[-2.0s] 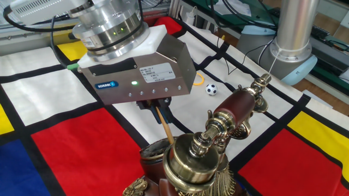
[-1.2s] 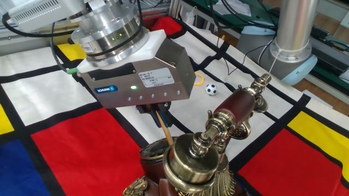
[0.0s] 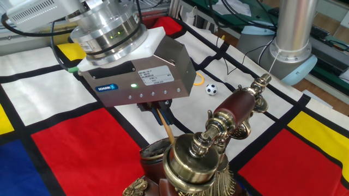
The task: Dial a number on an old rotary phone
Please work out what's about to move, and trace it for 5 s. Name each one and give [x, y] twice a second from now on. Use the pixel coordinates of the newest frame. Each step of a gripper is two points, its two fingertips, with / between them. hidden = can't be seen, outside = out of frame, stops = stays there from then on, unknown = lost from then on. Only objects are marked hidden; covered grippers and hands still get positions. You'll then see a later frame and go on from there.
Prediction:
wooden stick: [166, 128] [166, 130] [166, 132] [164, 133] [160, 134] [156, 135] [153, 136] [150, 137] [147, 138] [146, 138] [144, 139]
gripper: [171, 119]/[167, 119] [171, 120]/[167, 121] [172, 124]/[168, 124] [169, 125]/[166, 126] [166, 128]/[162, 128] [161, 127]/[158, 127] [158, 129]/[154, 130] [156, 132]/[152, 132] [153, 132]/[149, 133] stops

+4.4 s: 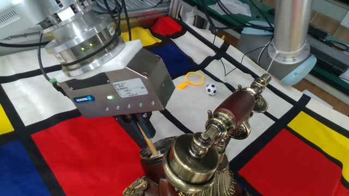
wooden stick: [146, 138] [144, 139] [142, 139] [140, 139] [139, 139] [137, 139] [136, 139] [134, 137] [142, 132] [149, 130] [160, 128]
gripper: [151, 133]/[148, 133] [151, 132]/[148, 133] [148, 134]/[145, 134] [145, 134]/[142, 135] [144, 135]/[140, 135] [142, 135]/[138, 135] [140, 135]/[137, 135] [138, 133]/[135, 132] [139, 130]/[136, 130] [159, 119]/[156, 119] [175, 120]/[172, 120]

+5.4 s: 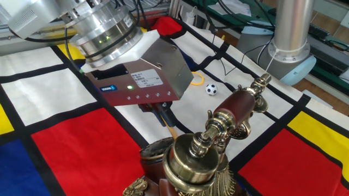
wooden stick: [168, 127] [166, 129] [163, 130] [160, 132] [154, 135] [148, 137] [145, 138] [143, 138] [143, 138] [141, 139] [139, 139]
gripper: [176, 121]/[172, 121] [170, 122]/[167, 122] [170, 124]/[166, 124] [165, 125]/[162, 125] [160, 130]/[157, 130] [153, 132]/[150, 132] [149, 133]/[146, 133] [147, 133]/[144, 133] [148, 134]/[145, 134] [146, 134]/[143, 133] [144, 134]/[141, 134]

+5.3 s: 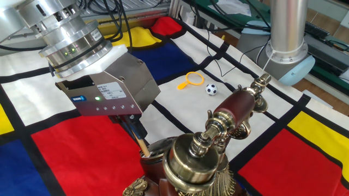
wooden stick: [139, 139] [139, 138] [139, 138] [138, 138] [138, 137] [138, 135] [139, 132] [151, 129] [163, 127] [168, 128] [168, 128]
gripper: [143, 133]/[141, 133] [144, 132]/[141, 132] [143, 131]/[140, 131] [143, 131]/[140, 131] [142, 130]/[139, 130] [141, 129]/[138, 129] [144, 125]/[141, 125] [156, 122]/[154, 122] [171, 119]/[168, 119] stops

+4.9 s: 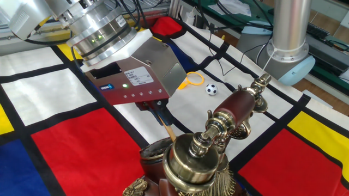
wooden stick: [168, 128] [168, 127] [162, 128] [161, 130] [163, 129] [164, 129] [164, 127] [165, 129] [164, 130] [161, 134] [156, 134]
gripper: [174, 120]/[172, 120] [172, 118]/[169, 118] [168, 120]/[165, 120] [168, 122]/[165, 122] [170, 120]/[167, 120] [170, 122]/[167, 123] [170, 120]/[167, 120] [171, 122]/[168, 122] [171, 123]/[168, 123] [167, 128]/[164, 128] [161, 126]/[158, 126]

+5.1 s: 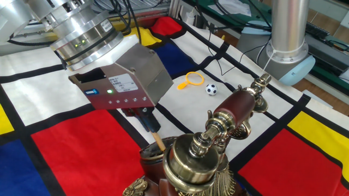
wooden stick: [154, 134] [155, 132] [163, 130] [168, 131] [167, 128] [165, 127] [164, 125] [164, 124] [166, 124] [164, 126] [161, 128]
gripper: [160, 126]/[157, 126] [159, 125]/[157, 125] [168, 123]/[166, 123] [172, 123]/[169, 123] [171, 120]/[168, 120] [170, 120]/[167, 120] [166, 118]/[163, 119] [168, 114]/[165, 115] [171, 121]/[167, 121] [171, 124]/[167, 124] [170, 129]/[166, 129]

